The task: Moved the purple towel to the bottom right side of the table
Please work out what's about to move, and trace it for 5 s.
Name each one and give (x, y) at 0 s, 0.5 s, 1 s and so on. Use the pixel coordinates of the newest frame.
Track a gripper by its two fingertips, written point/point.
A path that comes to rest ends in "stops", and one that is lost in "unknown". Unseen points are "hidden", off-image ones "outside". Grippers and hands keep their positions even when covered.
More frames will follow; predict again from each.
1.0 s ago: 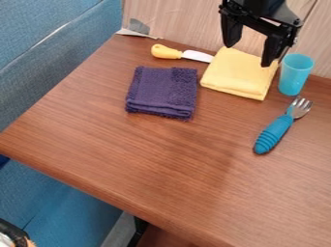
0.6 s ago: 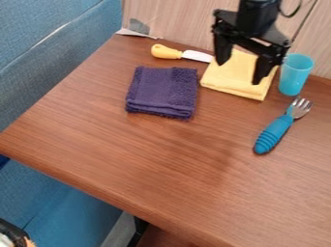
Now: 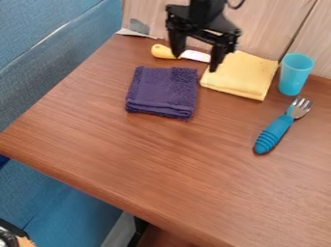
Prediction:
purple towel: (162, 93) (162, 93) (162, 93) (161, 94) (165, 106) (176, 133) (189, 169) (208, 188) (217, 191) stops
black robot gripper: (177, 57)/(212, 72) (156, 74)/(189, 87) (148, 83)/(180, 96) (146, 90)/(178, 98) (150, 102)/(182, 111) (160, 126)/(194, 139) (173, 157)/(205, 179) (191, 173)/(224, 200) (201, 171)/(235, 200) (207, 151)/(243, 180) (215, 134)/(254, 161)

